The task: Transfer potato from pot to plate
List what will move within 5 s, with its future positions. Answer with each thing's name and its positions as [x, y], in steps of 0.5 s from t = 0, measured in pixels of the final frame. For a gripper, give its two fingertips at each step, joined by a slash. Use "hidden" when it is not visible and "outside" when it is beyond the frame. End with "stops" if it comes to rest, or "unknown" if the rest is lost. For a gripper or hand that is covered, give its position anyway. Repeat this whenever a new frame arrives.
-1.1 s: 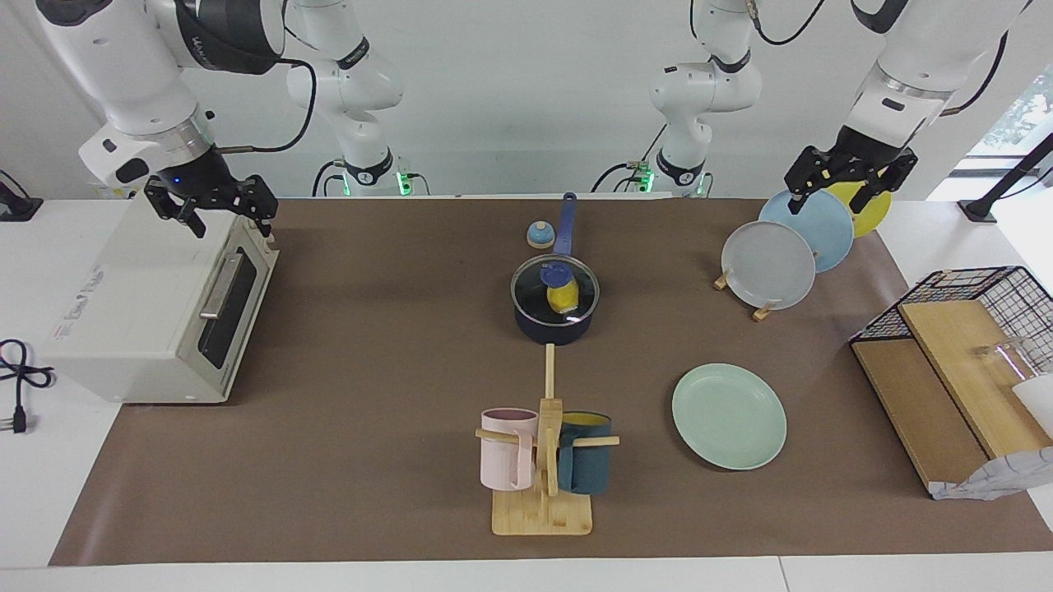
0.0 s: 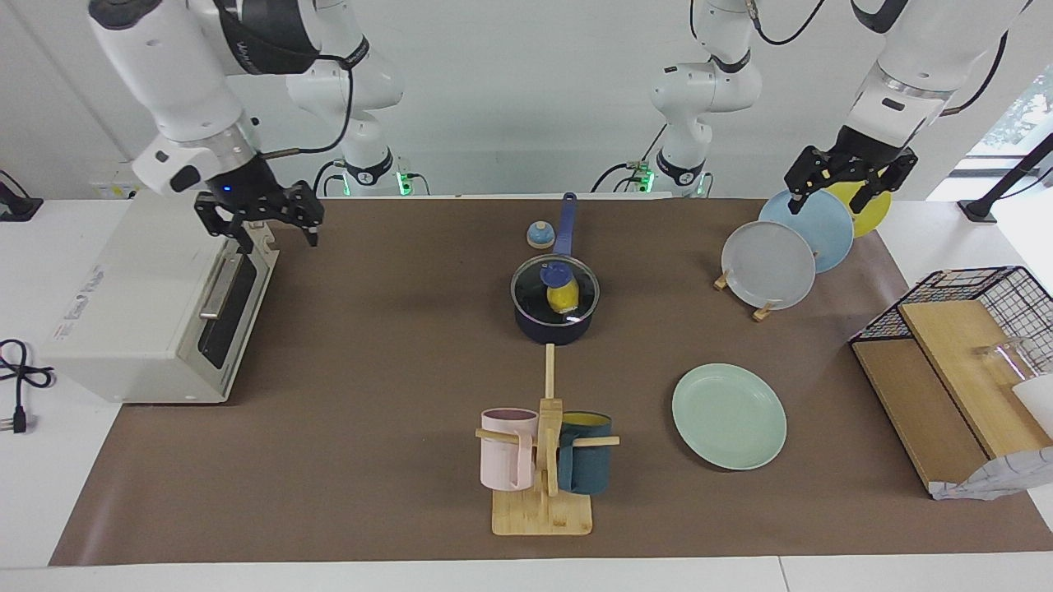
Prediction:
glass lid with blue knob: [555, 289] [555, 289] [555, 289] [555, 289] [555, 289] [553, 289] [519, 302] [428, 335] [358, 349] stops
robot's left gripper: [797, 210]/[854, 209] [801, 213]/[859, 212] [804, 215]/[862, 213] [798, 215]/[857, 214] [801, 209]/[860, 208] [802, 208]/[861, 207] [797, 207]/[855, 206] [694, 223]/[748, 221] [554, 289]/[599, 289] [540, 297]/[584, 297] [540, 295]/[582, 296]
robot's right gripper: [252, 249]/[312, 242] [449, 284]/[503, 278] [533, 283]/[582, 276] [534, 280]/[579, 274] [531, 284]/[575, 277] [540, 284]/[571, 279] [520, 284]/[553, 279] [402, 330]/[437, 323] [338, 346]/[372, 339] [338, 340]/[370, 335] [303, 307]/[357, 299]

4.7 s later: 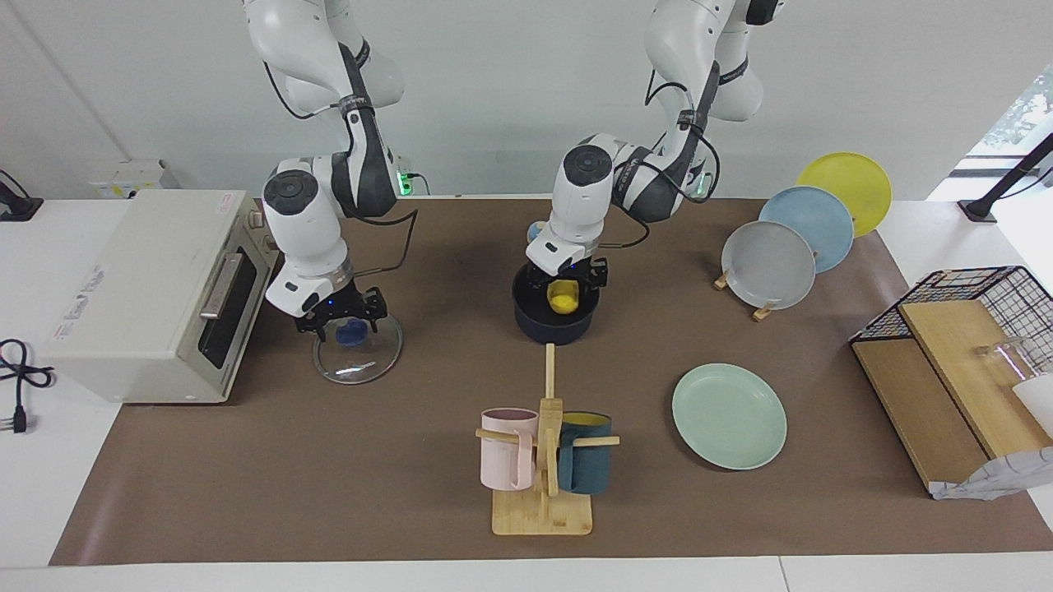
yellow potato: [563, 293] [563, 294] [562, 296] [575, 306] [633, 340] [691, 375] [734, 403] [730, 410] stops
robot's left gripper: [540, 296]/[583, 296] [540, 294]/[582, 295] [542, 296]/[573, 296] [548, 299]/[575, 299] [622, 286]/[653, 281] [747, 355]/[779, 351] [721, 400]/[750, 398] [716, 407]/[745, 405] [723, 411]/[765, 409] [773, 339]/[827, 335] [790, 214]/[847, 210]
robot's right gripper: [326, 338]/[372, 330] [265, 261]/[325, 255] [237, 239]/[297, 237] [229, 239]/[288, 237] [226, 237]/[285, 236] [222, 237]/[282, 236] [219, 236]/[279, 236] [207, 235]/[266, 236] stops

